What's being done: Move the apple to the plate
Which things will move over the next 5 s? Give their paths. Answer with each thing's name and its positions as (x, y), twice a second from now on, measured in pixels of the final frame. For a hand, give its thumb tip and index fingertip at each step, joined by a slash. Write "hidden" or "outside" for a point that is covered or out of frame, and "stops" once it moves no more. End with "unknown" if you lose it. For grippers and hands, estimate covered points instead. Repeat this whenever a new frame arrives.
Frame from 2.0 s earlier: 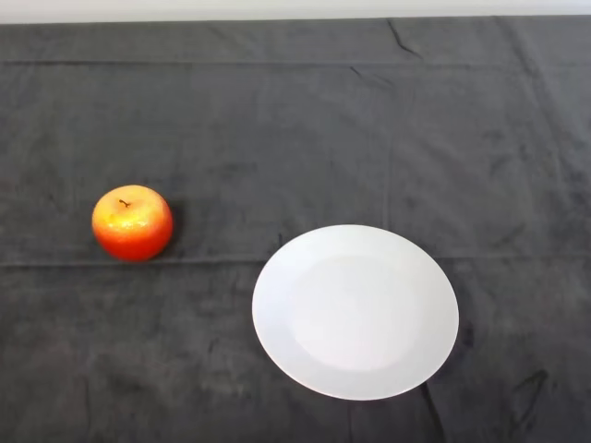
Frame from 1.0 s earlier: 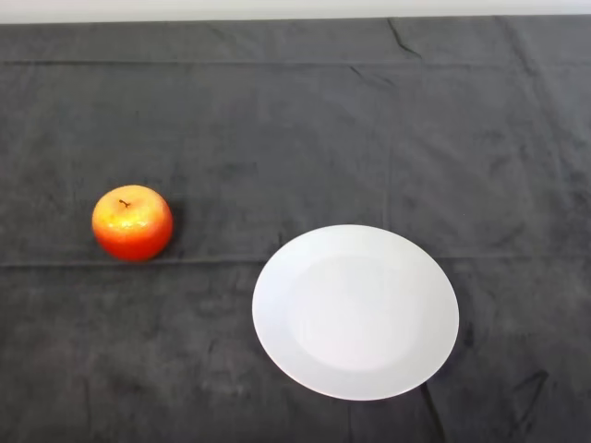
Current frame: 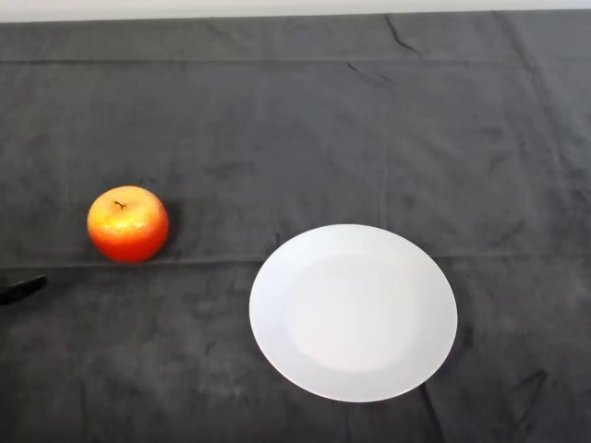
red-yellow apple: (132, 222) (132, 222) (132, 222) (132, 222) (157, 227) (171, 242) (185, 204) (234, 174) (312, 209) (350, 262) (362, 278)
black robot hand: (45, 279)/(0, 143) (92, 299)/(0, 148) (145, 276)/(14, 128) (187, 301)/(96, 146) (200, 300)/(152, 166) (199, 288)/(189, 195) (211, 257)/(206, 154) (254, 227)/(259, 118) (325, 267)/(345, 154) (356, 318)/(387, 214) (365, 331)/(401, 231)

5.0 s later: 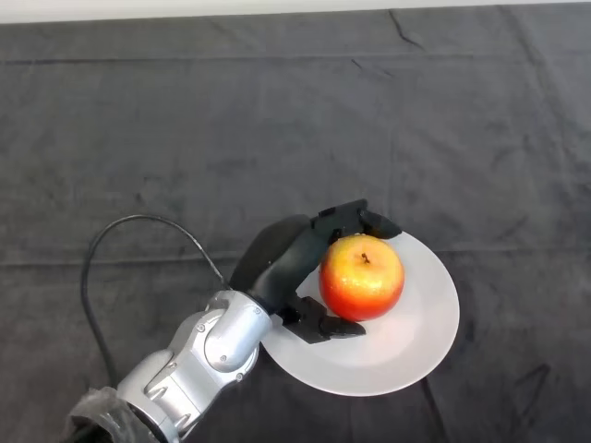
red-yellow apple: (362, 278) (379, 258) (374, 266) (319, 305) (303, 299) (301, 293) (305, 307) (327, 304) (315, 311) (318, 306) (319, 301)
black robot hand: (365, 331)/(401, 231) (366, 333)/(382, 170) (322, 330)/(340, 151) (275, 294)/(271, 101) (175, 281)/(137, 78) (139, 269)/(66, 60) (18, 283)/(0, 102) outside outside outside outside

